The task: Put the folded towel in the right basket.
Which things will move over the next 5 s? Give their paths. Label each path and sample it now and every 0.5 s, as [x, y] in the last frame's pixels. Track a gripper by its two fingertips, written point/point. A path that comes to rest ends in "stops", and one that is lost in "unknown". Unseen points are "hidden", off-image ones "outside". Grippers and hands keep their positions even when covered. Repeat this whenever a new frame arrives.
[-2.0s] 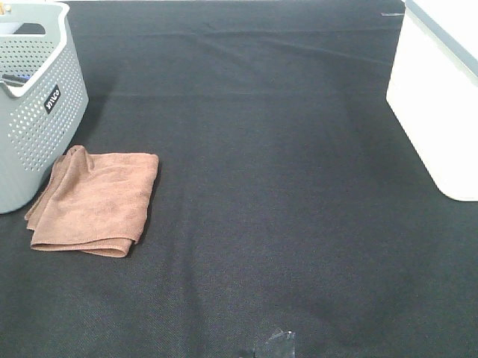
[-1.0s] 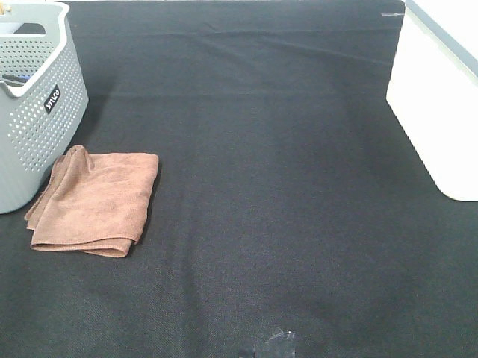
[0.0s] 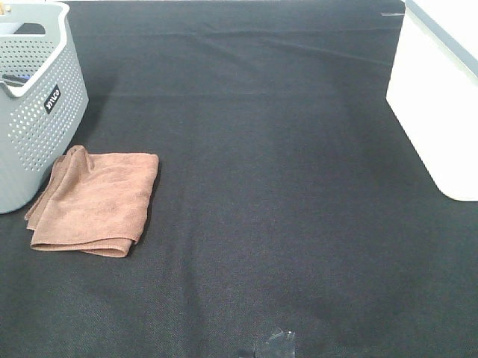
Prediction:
folded brown towel: [94, 202] [94, 202] [94, 202] [94, 202] [94, 202] [94, 202] [94, 202] [93, 202] [90, 203] [86, 203] [82, 206]
black robot gripper: outside outside outside outside outside outside [219, 164]/[285, 186] [142, 140]/[192, 177] [114, 152]/[160, 184] [87, 164]/[127, 191] [67, 177]/[100, 199]

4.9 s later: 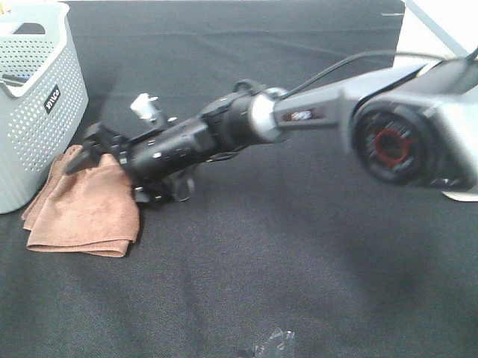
folded brown towel: [84, 204] [78, 213] [72, 222] [164, 158] [283, 41] [456, 4] hidden hidden hidden hidden hidden
black robot gripper: [66, 172]/[103, 197] [70, 190]/[91, 203] [74, 207]/[79, 210] [156, 132]/[160, 135] [254, 16]/[258, 19] outside outside outside outside outside outside

